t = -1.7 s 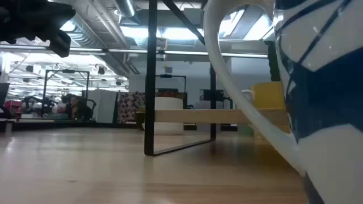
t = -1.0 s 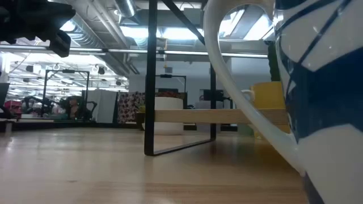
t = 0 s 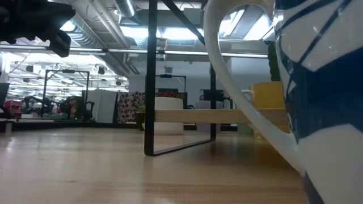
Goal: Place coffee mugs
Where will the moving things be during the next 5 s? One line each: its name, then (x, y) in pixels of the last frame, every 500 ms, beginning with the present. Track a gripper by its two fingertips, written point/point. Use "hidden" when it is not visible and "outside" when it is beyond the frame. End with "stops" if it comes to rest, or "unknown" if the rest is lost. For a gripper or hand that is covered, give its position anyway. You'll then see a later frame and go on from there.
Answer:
robot's left gripper: (75, 13)/(73, 10) outside outside outside outside outside outside outside outside outside outside
robot's right gripper: (305, 50)/(301, 39) (311, 45)/(307, 34) outside outside outside outside outside outside outside outside outside

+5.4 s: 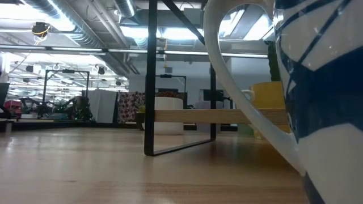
yellow mug with white handle: (268, 111) (268, 111) (268, 111) (268, 111) (268, 111) (268, 111) (268, 111) (266, 111) (265, 108) (267, 93) (287, 65)
robot's right gripper: outside outside outside outside (313, 45)/(318, 48) (285, 65)/(271, 66) (286, 82)/(273, 80) (279, 82)/(276, 82) (279, 90)/(279, 90) (271, 67)/(271, 67) (331, 30)/(331, 30)

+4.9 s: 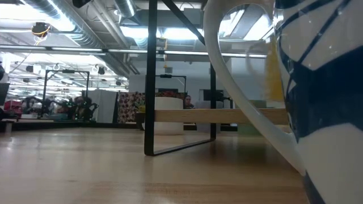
yellow mug with white handle: (282, 68) (306, 51) (258, 43) (251, 46) (247, 58) (244, 71) (240, 71) (237, 71) (235, 71) stops
robot's left gripper: outside outside outside outside outside outside outside outside outside outside (115, 6)/outside
robot's right gripper: (306, 37)/(305, 37) outside (284, 2)/(284, 2) (278, 7)/(278, 7) (267, 18)/(267, 18) (258, 42)/(258, 42) (247, 35)/(247, 35) (247, 37)/(245, 38) (243, 34)/(239, 36) outside/(223, 6) outside

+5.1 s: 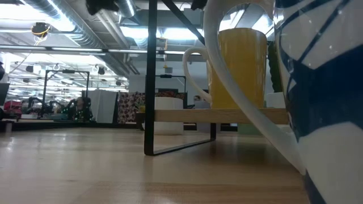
wide white mug: (164, 116) (164, 116) (164, 116) (164, 116) (164, 116) (160, 115) (155, 100) (167, 58) (209, 12) (247, 1) (252, 0)
robot's left gripper: (118, 11)/(117, 3) (122, 22)/(123, 17) (117, 23)/(118, 17) (116, 23)/(117, 17) (116, 23)/(116, 17) (116, 23)/(116, 17) (116, 20)/(116, 18) (110, 9)/(110, 8) outside (114, 2)/outside (116, 20)/(112, 10)
robot's right gripper: outside/(193, 1) (178, 39)/(176, 37) (158, 67)/(158, 67) (155, 79)/(154, 77) (159, 92)/(158, 90) (162, 102)/(161, 101) (158, 91)/(157, 91) (168, 46)/(168, 46) (202, 7)/(202, 7) outside outside

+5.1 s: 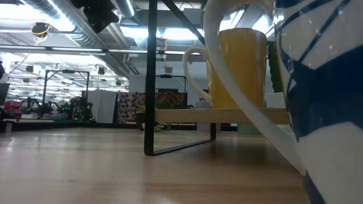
wide white mug: (252, 0) (252, 0) (254, 16) (247, 25) (238, 32) (233, 41) (239, 56) (230, 58) (232, 58) stops
robot's left gripper: (117, 21)/(113, 10) (124, 21)/(122, 10) (124, 19)/(122, 8) (124, 18)/(122, 8) outside outside outside outside outside outside outside
robot's right gripper: outside outside outside outside (302, 0)/(302, 0) (283, 6)/(283, 6) (296, 35)/(296, 35) (276, 38)/(270, 39) (296, 17)/(257, 27) outside outside

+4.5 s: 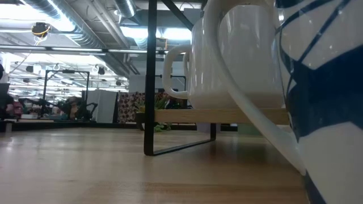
blue and white floral mug: (329, 96) (329, 96) (329, 96) (336, 69) (343, 42) hidden (340, 58) (331, 64) (332, 66) stops
robot's right gripper: outside outside outside outside outside outside outside outside outside outside outside/(361, 16)

